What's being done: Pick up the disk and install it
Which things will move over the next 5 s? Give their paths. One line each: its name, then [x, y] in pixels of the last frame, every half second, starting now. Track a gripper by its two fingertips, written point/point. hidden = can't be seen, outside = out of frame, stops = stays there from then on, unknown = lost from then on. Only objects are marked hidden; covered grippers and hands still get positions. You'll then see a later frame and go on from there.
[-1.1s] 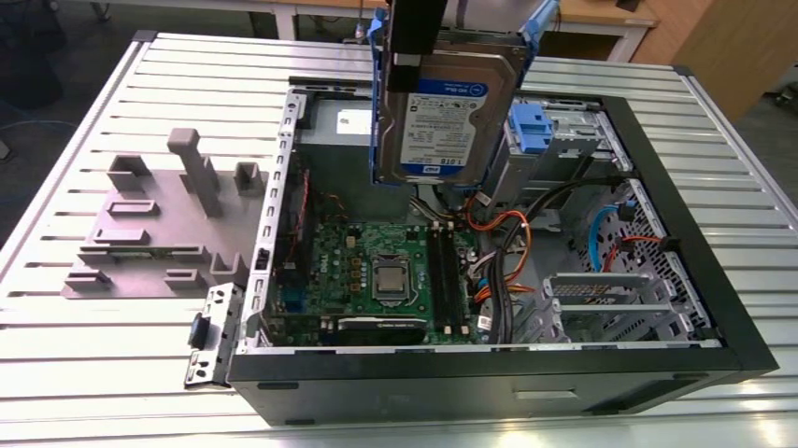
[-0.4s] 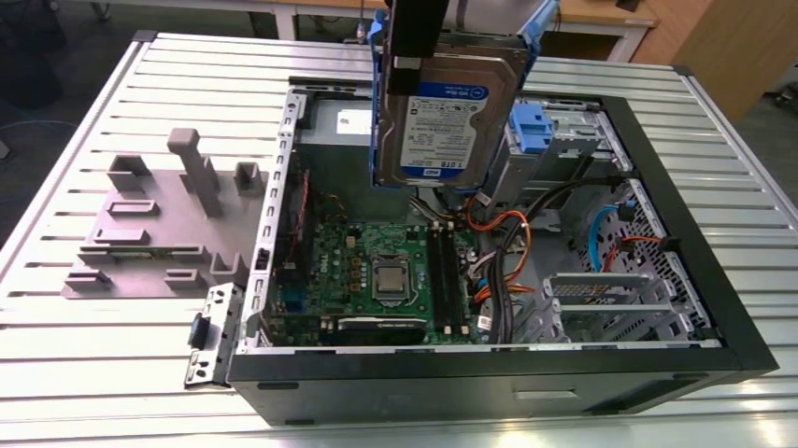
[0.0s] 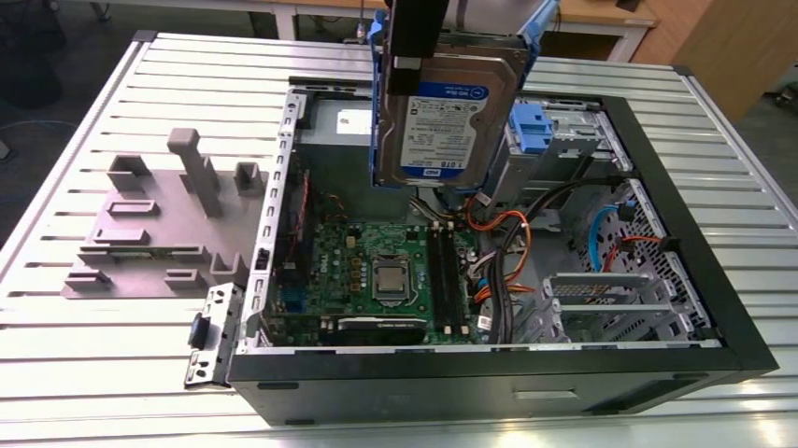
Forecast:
hard disk in blue caddy: [445, 113] [445, 115] [447, 119] [449, 126] [458, 130] [467, 133] [473, 138] [475, 143] [475, 144] [478, 146] [484, 149]
gripper: [400, 69]/[401, 90] [400, 70]/[401, 90] [401, 75]/[401, 96] [402, 80]/[403, 102] [419, 81]/[421, 103] [424, 84]/[426, 106] [426, 93]/[427, 116] [426, 98]/[428, 121] [426, 98]/[428, 121] [426, 98]/[428, 122] [434, 104]/[436, 128]

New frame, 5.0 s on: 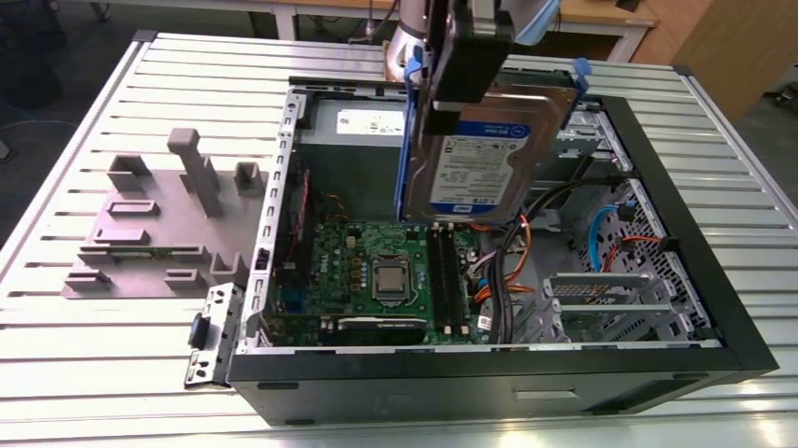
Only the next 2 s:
hard disk in blue caddy: [484, 149] [500, 160] [515, 170] [531, 180] [547, 191]
gripper: [434, 104]/[436, 128] [457, 111]/[461, 136] [480, 119]/[485, 144] [488, 135]/[493, 162] [501, 149]/[508, 177]

